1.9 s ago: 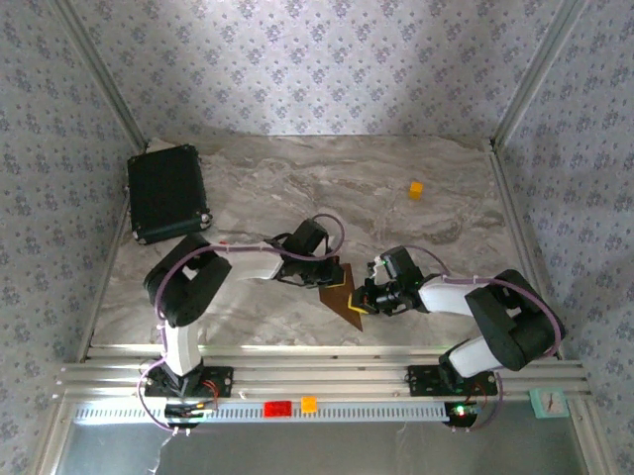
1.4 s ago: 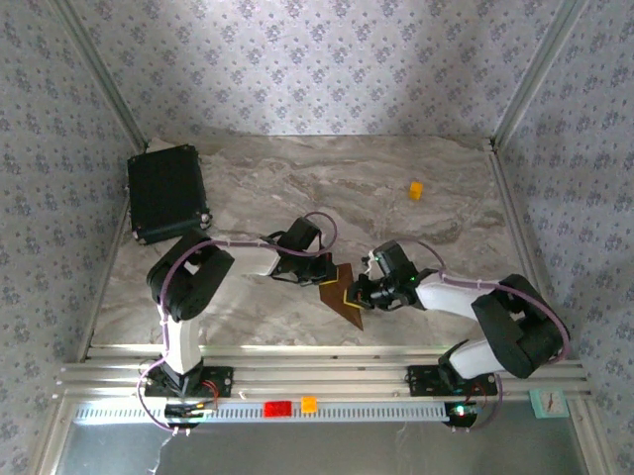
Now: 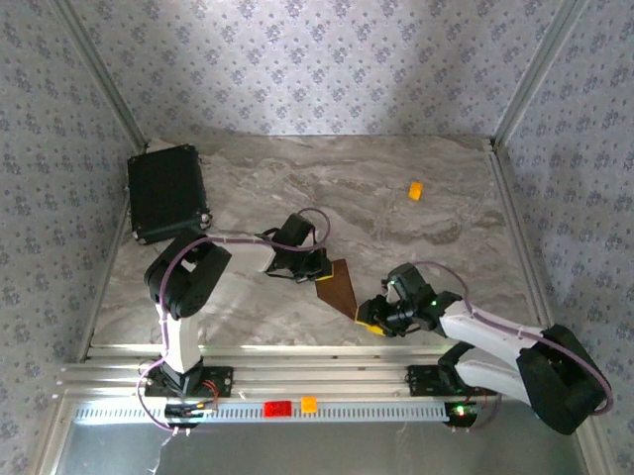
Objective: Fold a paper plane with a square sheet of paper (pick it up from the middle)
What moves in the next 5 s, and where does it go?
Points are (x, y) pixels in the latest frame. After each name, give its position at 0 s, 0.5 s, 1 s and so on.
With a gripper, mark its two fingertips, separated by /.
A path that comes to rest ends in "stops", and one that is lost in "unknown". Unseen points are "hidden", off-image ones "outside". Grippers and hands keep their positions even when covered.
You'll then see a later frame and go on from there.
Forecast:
brown folded paper: (338, 288) (338, 288) (338, 288) (338, 288) (337, 287) (340, 280) (348, 268) (344, 267) (327, 278) (322, 278) (321, 279)
robot's left gripper: (330, 274)/(331, 274) (330, 274)/(331, 274) (331, 274)/(331, 274) (331, 274)/(331, 274) (330, 274)/(330, 274) (323, 257)/(331, 254) (297, 249)/(306, 245) (261, 250)/(269, 243) (249, 254)/(257, 247) (254, 260)/(261, 254) (262, 260)/(266, 256)
robot's right gripper: (357, 320)/(367, 326) (355, 319)/(364, 325) (353, 318)/(362, 324) (349, 314)/(358, 320) (351, 312)/(353, 314) (357, 306)/(358, 307) (363, 278)/(364, 278) (357, 283)/(358, 281) (320, 310)/(330, 299) (329, 282)/(334, 283) (327, 291)/(331, 292)

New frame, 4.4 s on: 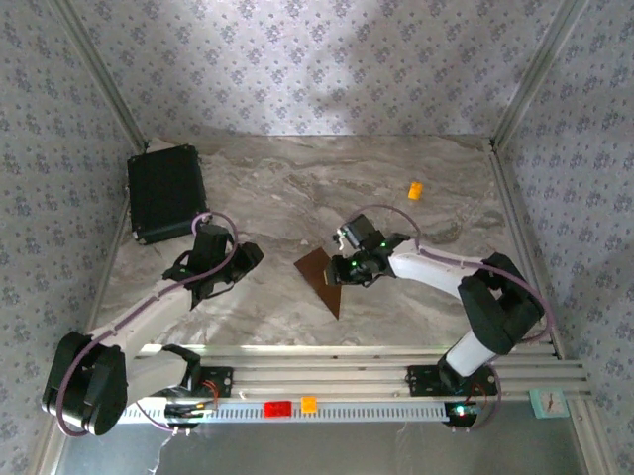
brown folded paper: (322, 278) (321, 279) (321, 280) (322, 282) (323, 286) (324, 289) stops
robot's left gripper: (253, 260)/(260, 253) (260, 260)/(265, 255) (268, 261)/(271, 257) (273, 264)/(276, 261) (283, 260)/(287, 257) (300, 257)/(303, 255) (315, 254)/(316, 253) (316, 261)/(317, 261) (319, 262)/(319, 262) (315, 272)/(316, 272) (315, 272)/(315, 272)
robot's right gripper: (328, 280)/(334, 280) (327, 290)/(331, 291) (324, 292)/(327, 294) (333, 270)/(337, 273) (329, 287)/(333, 290) (347, 269)/(351, 271) (360, 277)/(366, 281) (355, 280)/(360, 284) (352, 282)/(358, 286) (346, 280)/(355, 287) (338, 289)/(348, 296)

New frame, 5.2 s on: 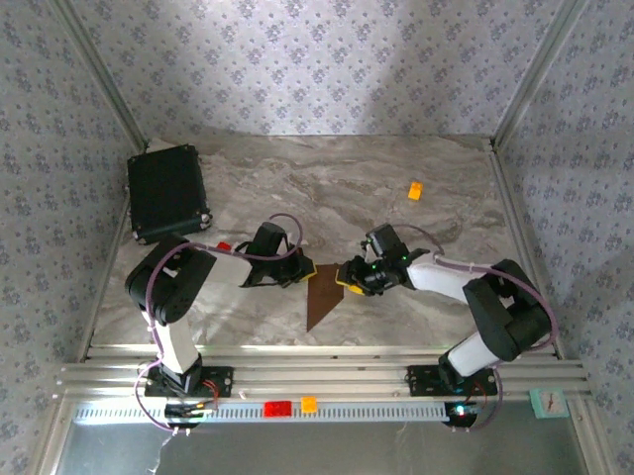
robot's right gripper: (338, 281)/(349, 287) (334, 275)/(344, 280) (329, 281)/(339, 286) (339, 291)/(349, 297) (331, 296)/(340, 303) (325, 293)/(336, 299) (326, 275)/(338, 283) (334, 280)/(347, 287) (330, 276)/(340, 283) (329, 273)/(338, 279) (328, 273)/(333, 277)

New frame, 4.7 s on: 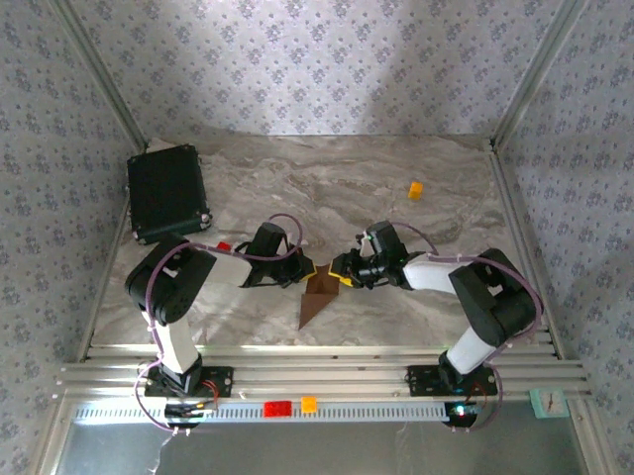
brown folded paper: (320, 291) (325, 287) (329, 283) (334, 280) stops
robot's left gripper: (315, 272)/(315, 271) (315, 272)/(315, 271) (312, 273)/(315, 271) (309, 269)/(318, 267) (327, 295)/(340, 305) (325, 302)/(334, 313) (325, 302)/(329, 308) stops
robot's right gripper: (329, 271)/(336, 276) (328, 274)/(333, 278) (332, 279)/(333, 280) (346, 269)/(347, 269) stops

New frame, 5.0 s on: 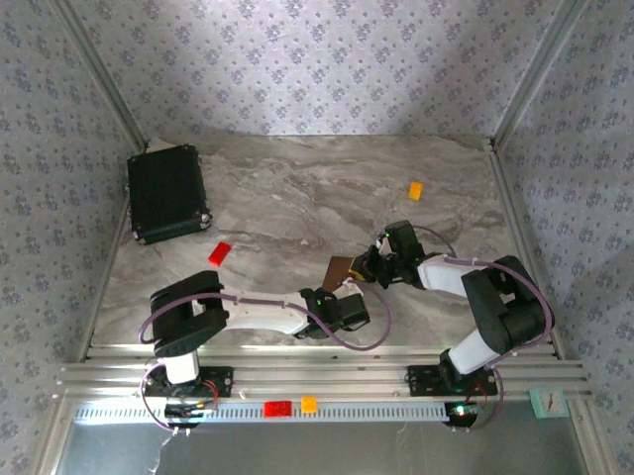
robot's right gripper: (351, 269)/(351, 270) (350, 268)/(352, 271) (374, 257)/(382, 267) (375, 261)/(385, 273) (348, 262)/(361, 275) (341, 274)/(350, 283) (343, 276)/(350, 283) (346, 278)/(346, 278) stops

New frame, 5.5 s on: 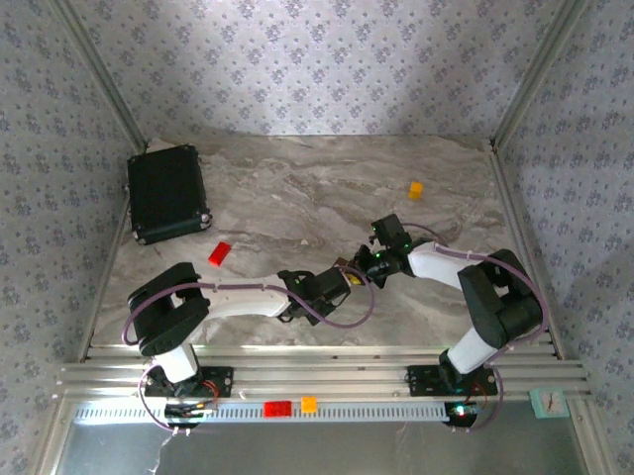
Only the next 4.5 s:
robot's left gripper: (316, 298)/(317, 299) (322, 300)/(322, 300) (329, 299)/(329, 299) (329, 303)/(329, 303) (333, 303)/(333, 303) stops
robot's right gripper: (345, 275)/(347, 276) (379, 258)/(388, 269) (389, 266)/(398, 278) (379, 272)/(384, 278) (360, 277)/(362, 279) (354, 280)/(356, 281) (343, 277)/(345, 279) (341, 274)/(343, 275) stops

